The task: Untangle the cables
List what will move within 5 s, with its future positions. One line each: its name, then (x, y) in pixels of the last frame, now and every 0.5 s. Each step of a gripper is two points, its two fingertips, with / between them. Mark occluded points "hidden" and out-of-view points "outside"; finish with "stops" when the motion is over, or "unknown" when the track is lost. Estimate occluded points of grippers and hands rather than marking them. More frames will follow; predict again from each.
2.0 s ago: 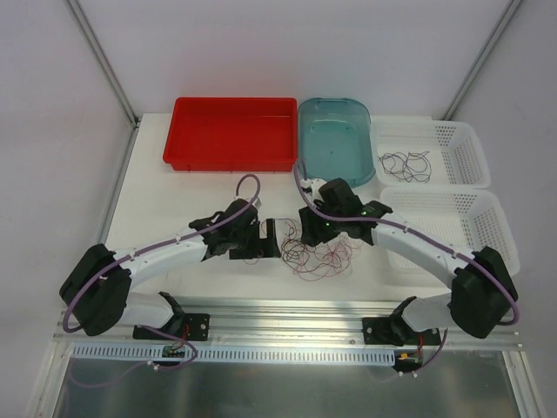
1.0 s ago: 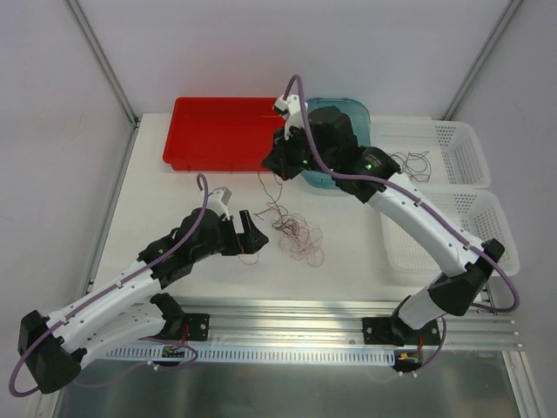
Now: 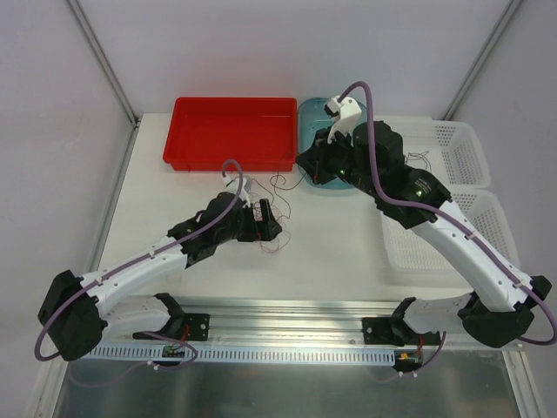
dark brown cable: (280, 191) (320, 157) (378, 178) (401, 211) (422, 245) (426, 252) stops
dark brown cable: (262, 206) (260, 204) (251, 197) (249, 197) (248, 197) (248, 197) (248, 198) (247, 208) (243, 225) (242, 229) (248, 221)
white cable: (265, 221) (264, 221) (246, 218) (244, 217) (243, 216) (243, 216) (242, 219) (239, 231) (238, 243) (238, 246) (233, 243)
white cable: (266, 222) (265, 222) (247, 218) (245, 217) (244, 216) (243, 216) (242, 219) (239, 230) (238, 241) (238, 244) (233, 240)
thin pink-red cable: (271, 228) (269, 228) (250, 223) (249, 222) (248, 220) (247, 221) (244, 230) (240, 251) (239, 265) (238, 268) (233, 261)
thin pink-red cable: (264, 218) (263, 219) (243, 213) (241, 211) (240, 210) (240, 211) (237, 217) (236, 221) (237, 232) stops
robot's left gripper: (254, 227)/(281, 227) (255, 233)/(282, 231) (233, 228)/(258, 219) (226, 228)/(254, 222) (216, 227)/(245, 225) (220, 227)/(249, 224) (237, 217)/(258, 215) (242, 254)/(243, 254) (238, 272)/(240, 272) (238, 273)/(240, 272) (229, 266)/(231, 265)
robot's right gripper: (298, 157)/(298, 157) (338, 140)/(338, 140) (414, 146)/(414, 146) (448, 179)/(448, 179) (423, 216)/(452, 233) (382, 205)/(414, 215) (335, 227)/(364, 224) (300, 228)/(326, 221) (255, 219)/(268, 214) (247, 234)/(252, 232) (252, 227)/(252, 227)

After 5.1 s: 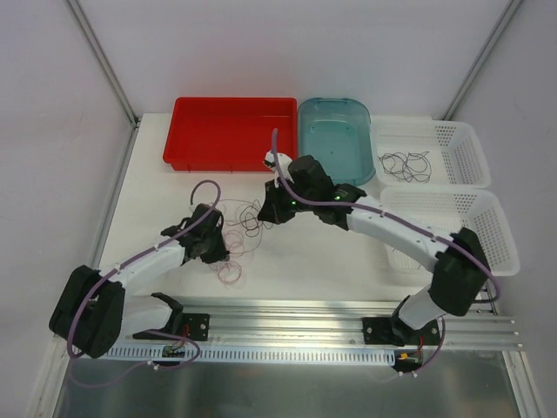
dark brown cable: (251, 218) (315, 206) (359, 196) (391, 183) (428, 198) (435, 236) (438, 241) stops
white cable: (231, 241) (222, 223) (216, 214) (216, 214) (216, 214) (216, 214) (216, 214) (216, 214) (220, 215) (226, 216) (230, 218)
white cable: (231, 239) (223, 219) (218, 209) (218, 209) (218, 209) (218, 209) (218, 209) (218, 209) (220, 209) (224, 210) (225, 210)
thin pink-red cable: (231, 259) (216, 238) (207, 229) (206, 228) (206, 228) (206, 228) (206, 228) (208, 228) (216, 229) (224, 228) (226, 227)
thin pink-red cable: (234, 231) (230, 210) (226, 199) (226, 199) (226, 199) (226, 199) (226, 199) (226, 199) (228, 200) stops
robot's left gripper: (226, 257)/(228, 256) (211, 237)/(212, 236) (199, 220)/(207, 215) (171, 208)/(200, 200) (168, 218)/(198, 211) (169, 219)/(199, 212) (178, 225)/(207, 218) (192, 224)/(211, 215) (242, 232)/(252, 230) (235, 234)/(252, 232) (245, 239)/(254, 240)
robot's right gripper: (259, 217)/(259, 217) (335, 180)/(335, 180) (375, 175)/(375, 175) (422, 153)/(422, 153) (472, 159)/(472, 159) (438, 215)/(455, 233) (412, 196)/(437, 216) (342, 226)/(369, 228) (320, 239)/(347, 234) stops

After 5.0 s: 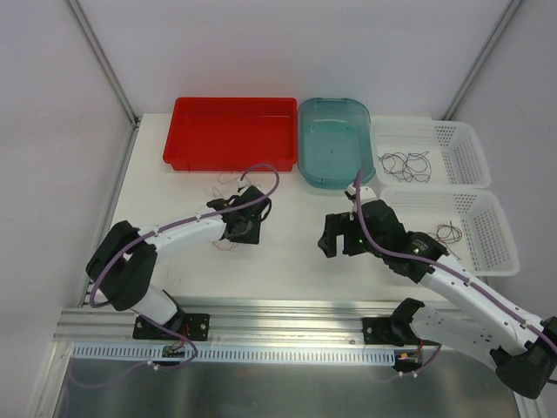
white cable: (230, 218) (231, 219) (239, 192) (245, 159) (245, 150) (252, 148) (253, 152) (231, 159) (202, 166) hidden (199, 139)
white cable: (225, 210) (225, 210) (227, 207) (229, 204) (228, 204) (228, 204) (228, 204) (234, 207) (242, 211) (253, 216) (259, 219)
thin pink-red cable: (226, 227) (226, 227) (230, 225) (233, 223) (232, 223) (232, 223) (232, 223) (247, 229) (267, 236) (288, 242) (295, 243)
thin pink-red cable: (231, 199) (231, 199) (232, 201) (233, 202) (232, 201) (232, 201) (232, 201) (240, 205) (250, 211) (262, 217) (269, 219)
robot's left gripper: (245, 239)/(254, 240) (246, 248)/(249, 249) (255, 199)/(256, 199) (245, 146)/(246, 146) (257, 125)/(259, 126) (260, 121)/(262, 122) (259, 128)/(260, 128) (236, 134)/(237, 134) (164, 125)/(165, 125) (135, 129)/(136, 129) (153, 110)/(154, 110)
robot's right gripper: (320, 243)/(347, 236) (322, 243)/(350, 237) (325, 243)/(353, 237) (328, 244)/(356, 238) (321, 245)/(347, 238) (276, 237)/(295, 230) (247, 228)/(262, 225) (252, 224)/(252, 224) (297, 235)/(297, 235) (347, 235)/(347, 235) (332, 243)/(343, 243)

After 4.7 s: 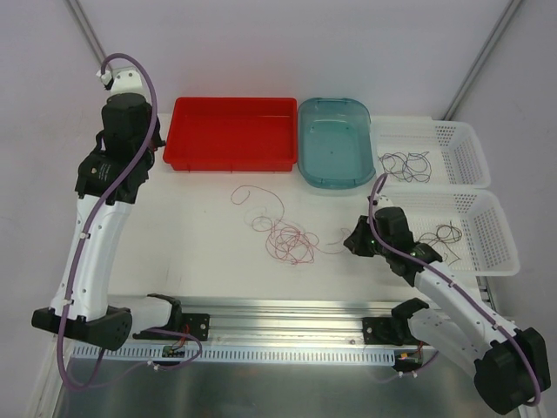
white cable: hidden (199, 139) (180, 131) (222, 119) stops
thin pink-red cable: (298, 244) (292, 243) (292, 243) (292, 243) (292, 243) (292, 243) (292, 243) (292, 243) (292, 243) (292, 243) (280, 238)
robot's left gripper: (143, 128)/(145, 128) (157, 77)/(158, 77) (191, 45)/(192, 45) (213, 73)/(215, 73) (207, 128)/(236, 125) (233, 191)/(260, 187) (251, 212)/(271, 208) (267, 215)/(278, 209) (269, 220)/(274, 216) (270, 214)/(270, 214) (266, 196)/(267, 196)
robot's right gripper: (345, 242)/(345, 242) (323, 247)/(347, 244) (322, 251)/(347, 246) (322, 252)/(347, 246) (318, 255)/(344, 247) (313, 259)/(339, 250) (310, 263)/(336, 253) (313, 261)/(339, 251) (317, 262)/(344, 252) (317, 262)/(344, 252) (297, 253)/(323, 242)

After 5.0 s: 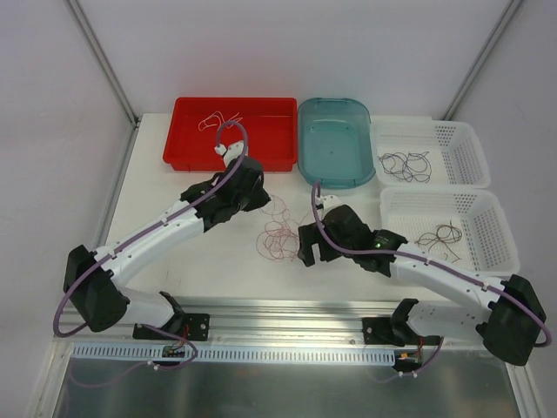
white cable: (270, 214) (265, 211) (254, 196) (230, 185) (199, 180) (167, 174) hidden (175, 163) (232, 180) (239, 178) (245, 168)
thin pink-red cable: (281, 238) (271, 238) (265, 234) (280, 229) (296, 227) (309, 248) (313, 246) (315, 248) (304, 250) stops
thin pink-red cable: (275, 226) (266, 228) (261, 224) (257, 216) (251, 212) (250, 233) (249, 234) (251, 243) stops
robot's left gripper: (266, 196)/(267, 195) (261, 193)/(262, 193) (252, 182)/(253, 182) (208, 156)/(209, 156) (128, 154)/(129, 154) (115, 168)/(117, 168) (87, 164)/(88, 163) (118, 145)/(120, 145) (226, 173)/(227, 173) (229, 168)/(230, 168) (223, 115)/(224, 114)
robot's right gripper: (299, 254)/(325, 244) (275, 246)/(300, 240) (287, 242)/(290, 242) (342, 241)/(342, 241) (373, 239)/(373, 239) (378, 237)/(378, 237) (379, 242)/(379, 242) (375, 241)/(375, 241) (339, 245)/(360, 242) (289, 239)/(307, 231) (298, 244)/(319, 235)

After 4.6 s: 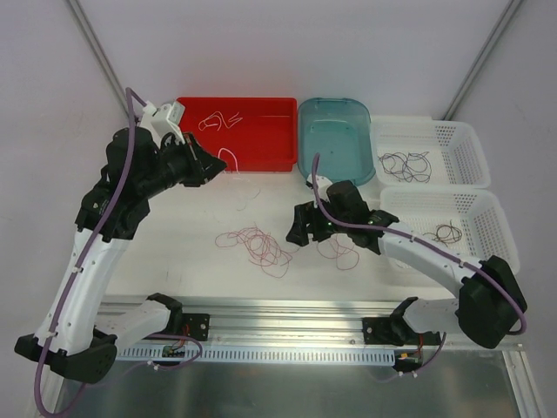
white cable: (237, 176) (247, 166) (258, 155) (267, 146) stops
thin pink-red cable: (302, 251) (301, 251) (301, 251) (300, 251) (300, 251) (300, 251) (300, 251) (308, 240) (331, 211) (358, 183) (363, 174)
thin pink-red cable: (253, 246) (254, 246) (254, 246) (255, 246) (261, 246) (262, 247) (262, 248) (257, 248) (247, 246) (239, 245) (235, 248)
robot's left gripper: (225, 162)/(226, 162) (225, 103)/(226, 102) (249, 99)/(251, 99) (234, 139)/(263, 136) (238, 203)/(268, 204) (253, 233)/(275, 232) (269, 241)/(270, 241) (266, 235)/(266, 235) (221, 224)/(222, 224) (198, 224)/(199, 224) (185, 238)/(186, 237)
robot's right gripper: (287, 238)/(305, 230) (304, 246)/(327, 237) (322, 249)/(349, 239) (329, 251)/(357, 242) (334, 252)/(364, 247) (332, 251)/(362, 250) (329, 253)/(358, 251) (336, 250)/(340, 249) (354, 212)/(354, 212) (412, 162)/(412, 162) (441, 129)/(441, 129)

